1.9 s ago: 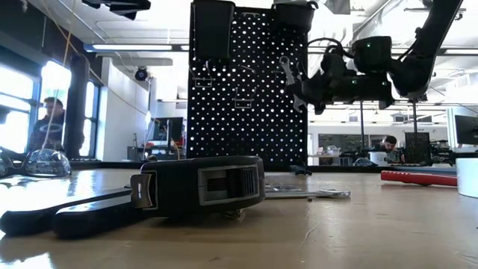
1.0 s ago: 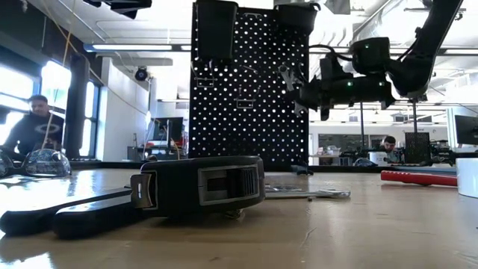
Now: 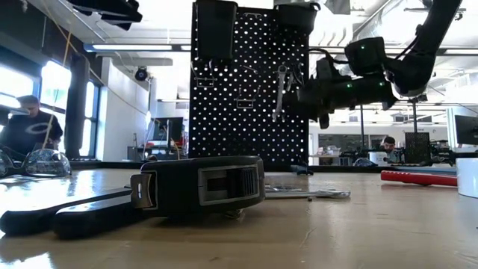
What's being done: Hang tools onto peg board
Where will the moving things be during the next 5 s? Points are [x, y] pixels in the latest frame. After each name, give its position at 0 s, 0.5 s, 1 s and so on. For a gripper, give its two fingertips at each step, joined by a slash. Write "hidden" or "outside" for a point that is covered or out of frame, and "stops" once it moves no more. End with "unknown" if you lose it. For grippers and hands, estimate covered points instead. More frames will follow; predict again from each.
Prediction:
robot's left gripper: [141, 19]/[133, 15] [134, 35]/[125, 30] [135, 72]/[127, 68] [137, 109]/[123, 106] [159, 150]/[143, 154] [180, 176]/[166, 185] [184, 189]/[174, 197] [179, 193]/[177, 195] stops
robot's right gripper: [281, 105]/[283, 114] [278, 109]/[279, 119] [280, 109]/[278, 122] [294, 106]/[288, 123] [315, 113]/[306, 130] [322, 118]/[313, 134] [313, 118]/[307, 131] [294, 129]/[289, 141] [246, 146]/[247, 145] [248, 165]/[249, 167] [253, 196]/[253, 193]

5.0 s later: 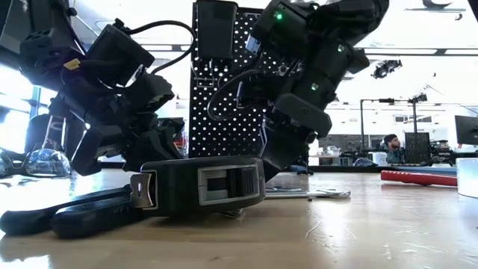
silver combination wrench: hidden hidden hidden [241, 87] [247, 60] [252, 28] hidden hidden hidden hidden hidden
robot's left gripper: [178, 194]/[177, 195] [183, 186]/[180, 188] [196, 118]/[191, 117] [206, 62]/[203, 51] [207, 31]/[208, 20] [206, 23]/[206, 12] [204, 16]/[206, 5] [226, 15]/[229, 3] [236, 5]/outside [241, 5]/outside [246, 7]/outside
robot's right gripper: [253, 196]/[253, 193] [254, 194]/[254, 192] [264, 174]/[265, 170] [259, 118]/[262, 114] [268, 80]/[272, 77] [265, 48]/[271, 45] [253, 18]/[260, 15] [247, 13]/[254, 11] [246, 13]/[253, 11] [246, 18]/[252, 16] [259, 14]/[265, 9]

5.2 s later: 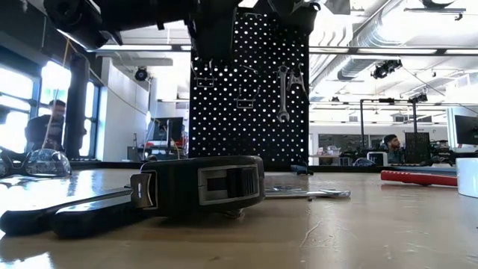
silver combination wrench: hidden hidden [240, 2] [244, 29] [238, 63] [242, 74] [250, 79] [252, 82] [252, 82] [257, 73] [287, 51]
robot's left gripper: outside [243, 2]/outside outside [251, 14]/[251, 13] [249, 55]/[249, 55] [252, 66]/[252, 66] [267, 68]/[267, 68] [267, 64]/[267, 64] [267, 70]/[266, 66] [264, 77]/[262, 69] [252, 54]/[249, 45]
robot's right gripper: [257, 14]/[264, 10] [248, 14]/[255, 11] [245, 31]/[252, 29] [248, 63]/[258, 63] [255, 107]/[262, 112] [251, 90]/[254, 99] [252, 109]/[255, 117] [253, 115]/[253, 116] [253, 119]/[253, 119] [257, 98]/[257, 98] [293, 79]/[293, 79]

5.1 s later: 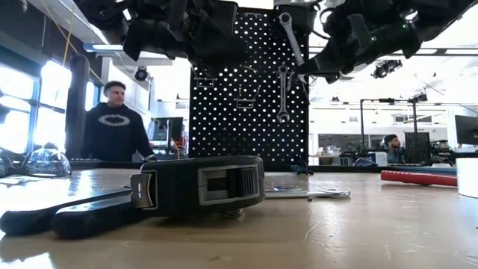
silver combination wrench: [294, 48] [297, 69] [294, 84] [294, 86] [293, 89] [293, 91] [292, 91] [292, 92] [289, 93] [281, 93] [276, 93]
robot's left gripper: [250, 57]/[246, 48] [246, 63]/[242, 54] [245, 65]/[242, 56] stops
robot's right gripper: [296, 76]/[296, 76] [300, 94]/[300, 94] [295, 106]/[295, 107] [296, 109]/[296, 109] [296, 111]/[296, 111] [296, 112]/[296, 113] [296, 112]/[297, 115] [299, 119]/[300, 123] [299, 121]/[299, 126] [306, 126]/[305, 132] [320, 128]/[318, 136]

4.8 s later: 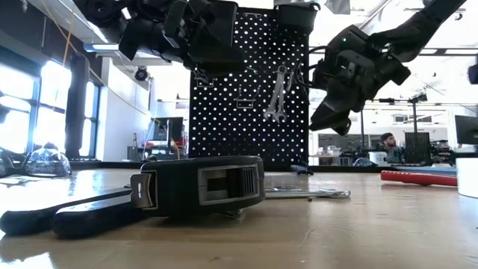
silver combination wrench: [276, 92] [277, 93] [284, 94] [278, 94] [278, 94] [279, 94] [285, 94] stops
black-handled pliers: [93, 210] [93, 210] [93, 210] [93, 210] [93, 210] [93, 210] [93, 210] [93, 210] [93, 209] [94, 205] [103, 205]
robot's left gripper: [245, 68]/[242, 59] [245, 68]/[242, 59] [247, 63]/[244, 54] [226, 92]/[218, 82] [171, 136]/[154, 130] [152, 158]/[129, 155] [174, 167]/[155, 166] [174, 182]/[160, 188] [171, 183]/[156, 190] [161, 186]/[143, 195] [160, 186]/[141, 195]
robot's right gripper: [310, 126]/[309, 134] [332, 134]/[330, 142] [333, 118]/[329, 126] [336, 124]/[330, 131] [318, 143]/[310, 152] [289, 105]/[281, 115] [250, 117]/[245, 125] [202, 134]/[208, 145] [163, 139]/[178, 153] [162, 173]/[180, 180] [194, 209]/[202, 209]

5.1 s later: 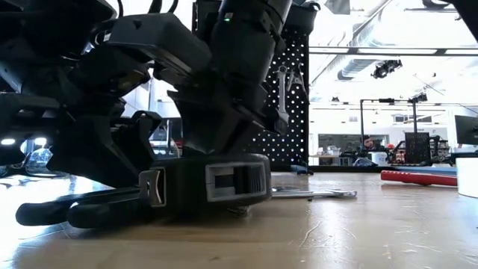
black tape measure: [207, 184] [218, 178] [221, 156] [247, 122] [268, 84] [267, 66] [286, 38] [304, 29] [326, 51] [325, 69] [318, 84]
silver combination wrench: [283, 193] [301, 193] [310, 193] stops
robot's left gripper: [160, 186]/[141, 195] [166, 179]/[148, 188] [189, 148]/[176, 148] [197, 144]/[189, 143] [200, 109]/[195, 107] [180, 116]/[175, 115] [178, 120]/[172, 119] [178, 120]/[172, 120] [172, 127]/[166, 128] [173, 127]/[168, 128] [176, 129]/[172, 130]
robot's right gripper: [200, 211]/[202, 211] [207, 151]/[207, 151] [206, 115]/[206, 115] [254, 72]/[254, 72] [262, 49]/[262, 49] [259, 39]/[259, 39] [281, 15]/[281, 15] [298, 7]/[298, 7] [318, 36]/[318, 36] [319, 66]/[319, 66] [314, 76]/[314, 76]

